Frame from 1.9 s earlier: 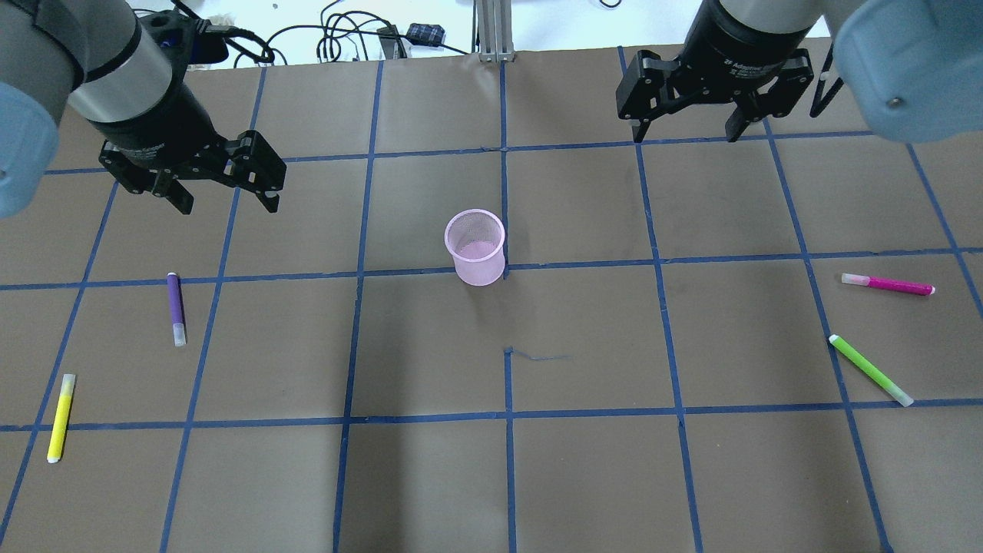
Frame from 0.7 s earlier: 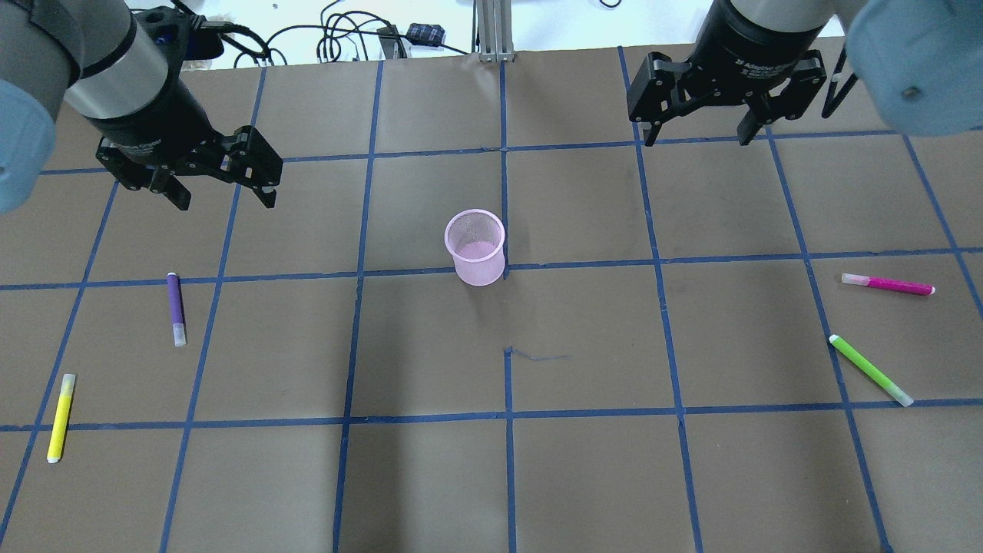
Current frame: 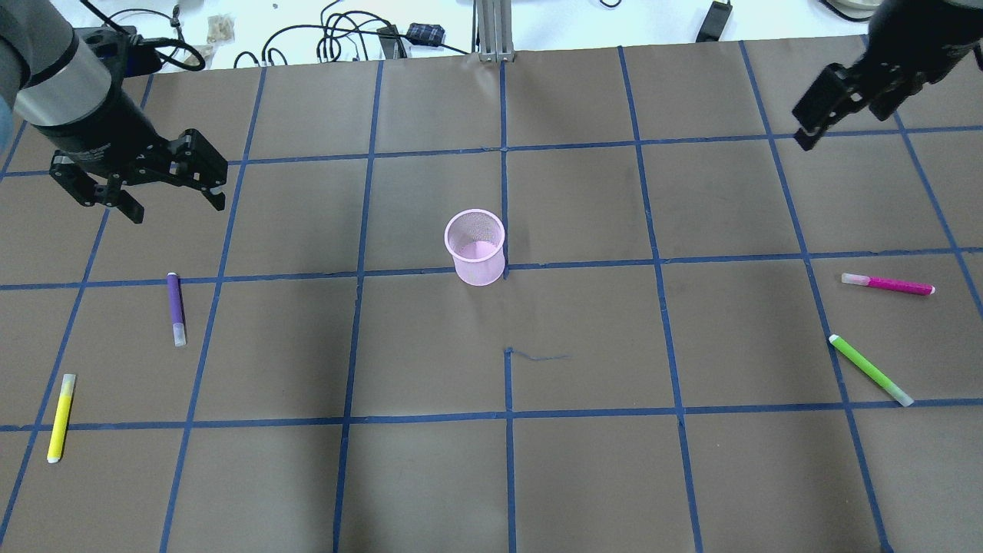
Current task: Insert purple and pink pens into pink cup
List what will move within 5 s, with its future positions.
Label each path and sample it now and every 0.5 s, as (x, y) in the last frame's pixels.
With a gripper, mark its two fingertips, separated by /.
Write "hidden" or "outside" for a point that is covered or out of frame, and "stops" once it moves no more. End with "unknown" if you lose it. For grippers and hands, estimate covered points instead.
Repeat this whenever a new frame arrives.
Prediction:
purple pen: (177, 309) (177, 309) (177, 309) (177, 309) (177, 309) (177, 309) (176, 306) (176, 302) (175, 297) (173, 267) (171, 239)
pink pen: (888, 284) (888, 284) (888, 284) (888, 284) (888, 284) (887, 280) (875, 251) (862, 214) (845, 178) (693, 166) (555, 155)
robot's left gripper: (145, 218)/(219, 206) (119, 225)/(185, 207) (132, 239)/(190, 222) (129, 257)/(184, 241) (143, 272)/(195, 256) (149, 283)/(199, 265) (156, 285)/(199, 270) (172, 278)/(185, 274) (167, 266)/(176, 263) (147, 226)/(157, 223) (163, 202)/(173, 200)
robot's right gripper: (806, 145)/(876, 117) (943, 187)/(957, 139) (941, 226)/(935, 176) (918, 277)/(909, 228) (912, 298)/(901, 251) (902, 290)/(896, 266) (899, 283)/(897, 274) (914, 259)/(912, 249) (872, 184)/(871, 173) (713, 146)/(714, 134) (567, 159)/(567, 146)

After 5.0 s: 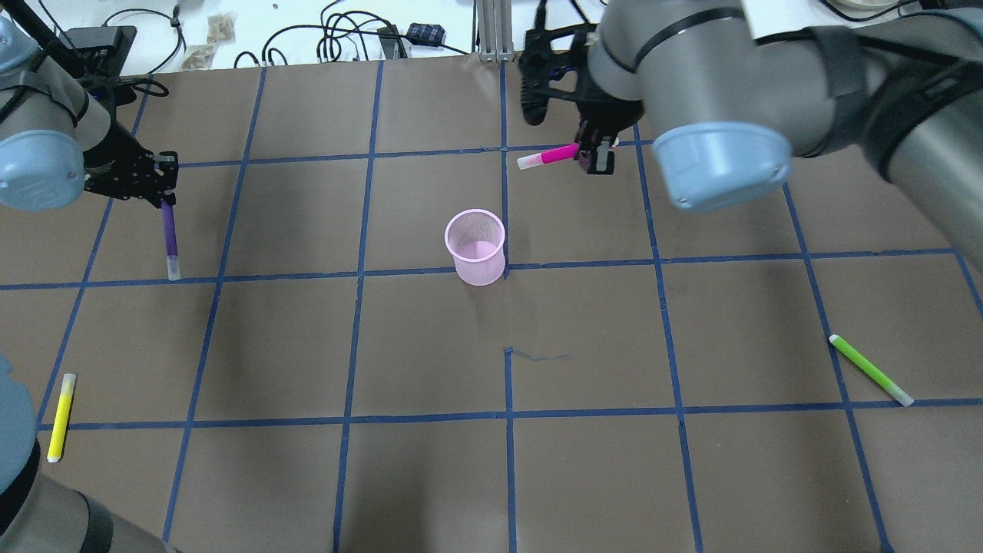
purple pen: (170, 240) (172, 230) (180, 220) (199, 206) (215, 198) (258, 187) (322, 170) (386, 153) (422, 171) (441, 197) (453, 215)
pink pen: (555, 155) hidden hidden hidden (478, 243) stops
robot's left gripper: (162, 203)/(172, 201) (165, 193)/(175, 191) (167, 187)/(177, 185) (191, 169)/(201, 166) (204, 161)/(214, 159) (222, 156)/(231, 154) (272, 130)/(281, 127) (364, 106)/(373, 103) (420, 139)/(430, 135) (436, 161)/(446, 157) (431, 178)/(441, 174)
robot's right gripper: (577, 157)/(577, 144) (502, 205)/(500, 192) (493, 230)/(491, 218) (489, 236)/(488, 225) (486, 243)/(483, 221) (516, 211)/(514, 181) (587, 153)/(591, 120) (659, 147)/(673, 116) (670, 152)/(702, 132) (673, 158)/(712, 148) (669, 163)/(711, 155)

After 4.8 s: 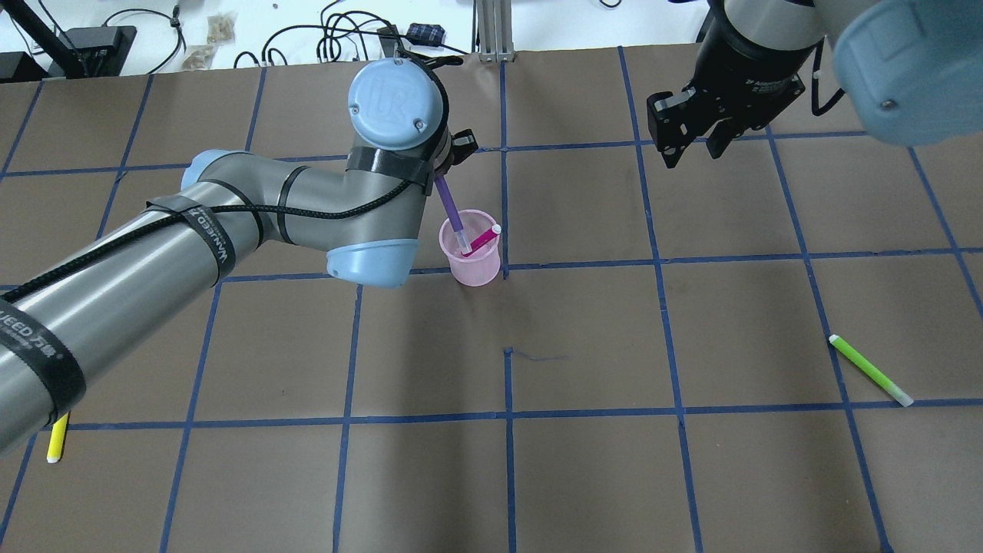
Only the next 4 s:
purple pen: (453, 214) (453, 218) (453, 222) (455, 232) (458, 241) stops
robot's left gripper: (431, 172)/(441, 168) (432, 184)/(441, 180) (433, 187)/(443, 183) (421, 188)/(456, 173) (405, 163)/(460, 137) (338, 143)/(398, 120) (265, 172)/(332, 156) (240, 202)/(313, 191) (229, 214)/(304, 211)
robot's right gripper: (668, 161)/(709, 152) (681, 175)/(724, 166) (675, 173)/(736, 167) (662, 157)/(745, 153) (666, 157)/(750, 154) (668, 157)/(753, 153) (668, 161)/(752, 156) (656, 164)/(739, 161) (652, 164)/(734, 161)

